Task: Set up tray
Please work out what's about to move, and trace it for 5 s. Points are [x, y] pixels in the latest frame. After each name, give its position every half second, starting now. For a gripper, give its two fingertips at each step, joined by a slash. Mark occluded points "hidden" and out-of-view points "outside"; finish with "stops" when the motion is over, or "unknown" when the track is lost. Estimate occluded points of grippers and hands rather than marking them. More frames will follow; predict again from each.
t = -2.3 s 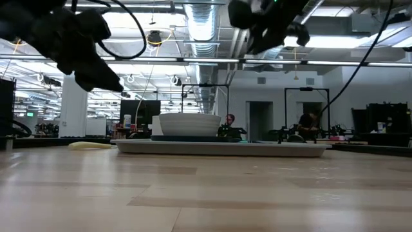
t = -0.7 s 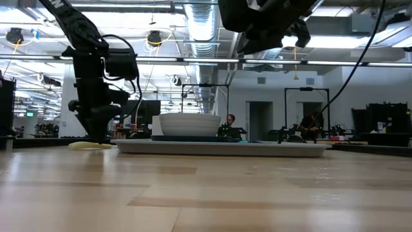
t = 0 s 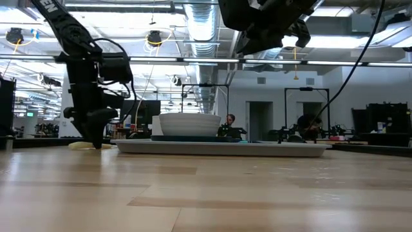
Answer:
yellow-handled knife: [93, 146] [93, 146] [93, 145] [110, 106] [126, 67] [139, 36] hidden hidden hidden hidden hidden
robot's left gripper: [92, 148]/[97, 150] [90, 151]/[94, 153] [91, 149]/[93, 151] [89, 135]/[91, 137] [118, 100]/[121, 99] [135, 35]/[135, 30] outside outside outside outside outside
robot's right gripper: [237, 52]/[242, 54] [236, 51]/[241, 53] [235, 52]/[240, 53] [234, 51]/[239, 52] [233, 50]/[239, 52] [196, 21]/[200, 25] outside outside outside outside outside

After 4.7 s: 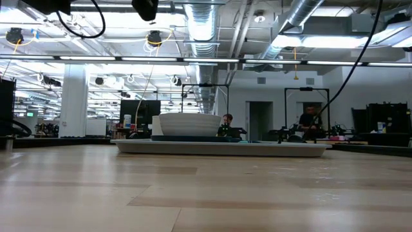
yellow-handled knife: hidden hidden hidden hidden [211, 52] [235, 81] [257, 121] [264, 137] [268, 137] [270, 141] [270, 142]
robot's left gripper: outside outside outside outside [129, 37]/[129, 31] [121, 56]/[122, 52] [120, 65]/[121, 62] stops
robot's right gripper: outside outside outside outside outside [235, 81]/[236, 82] [251, 130]/[253, 131] [258, 144]/[260, 144] stops

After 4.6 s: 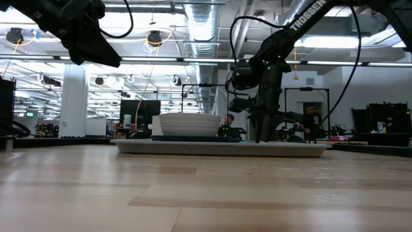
robot's left gripper: [120, 65]/[121, 61] [120, 65]/[121, 61] [120, 65]/[121, 61] [120, 65]/[121, 61] [120, 65]/[121, 61] [120, 65]/[121, 61] [119, 66]/[119, 62] [129, 43]/[131, 40] [130, 58]/[131, 54] [134, 51]/[136, 47] [134, 51]/[136, 48]
robot's right gripper: [257, 144]/[263, 145] [256, 144]/[261, 145] [259, 145]/[261, 145] [261, 145]/[264, 146] [259, 145]/[265, 146] [243, 124]/[253, 127] [234, 106]/[235, 107] [242, 106]/[244, 108] [236, 103]/[237, 105] [239, 129]/[239, 132] [225, 130]/[224, 132]

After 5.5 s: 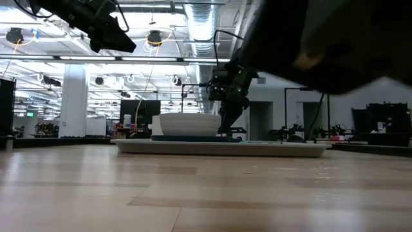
robot's right gripper: [222, 132]/[220, 133] [222, 141]/[221, 142] [223, 145]/[222, 146] [222, 145]/[222, 146] [223, 145]/[223, 146] [220, 140]/[220, 140] [225, 139]/[225, 139] [229, 134]/[229, 134] [236, 131]/[236, 131] stops

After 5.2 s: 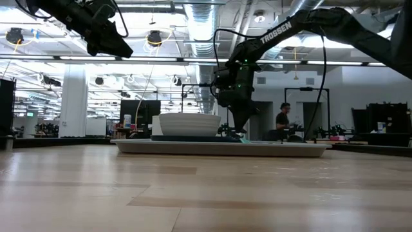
robot's left gripper: [131, 56]/[133, 53] [131, 57]/[132, 54] [131, 57]/[133, 54] [131, 57]/[133, 54] [131, 57]/[133, 54] [129, 59]/[131, 56] [128, 61]/[130, 58] [136, 53]/[138, 50] [135, 70]/[136, 66] [130, 75]/[130, 71] [128, 83]/[129, 79]
robot's right gripper: [237, 132]/[237, 132] [242, 132]/[242, 132] [236, 131]/[236, 131] [239, 132]/[239, 132] [237, 131]/[237, 131] [233, 130]/[233, 130] [238, 131]/[238, 131] [231, 113]/[231, 113] [214, 34]/[214, 34] [245, 50]/[245, 50] [269, 39]/[269, 39]

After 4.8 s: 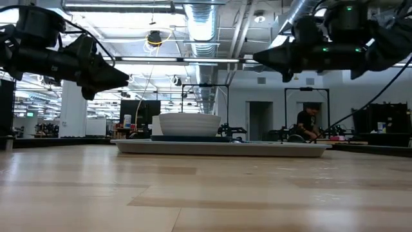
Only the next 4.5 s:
robot's left gripper: [129, 82]/[129, 78] [128, 86]/[129, 82] [124, 97]/[126, 93] [125, 93]/[127, 89] [123, 89]/[123, 84] [114, 80]/[114, 76] stops
robot's right gripper: [252, 57]/[252, 57] [297, 38]/[297, 38] [309, 102]/[309, 102] [313, 123]/[313, 123] [303, 105]/[303, 105] [309, 103]/[309, 103] [315, 130]/[315, 130] [324, 154]/[324, 154] [326, 161]/[326, 161] [317, 151]/[317, 151]

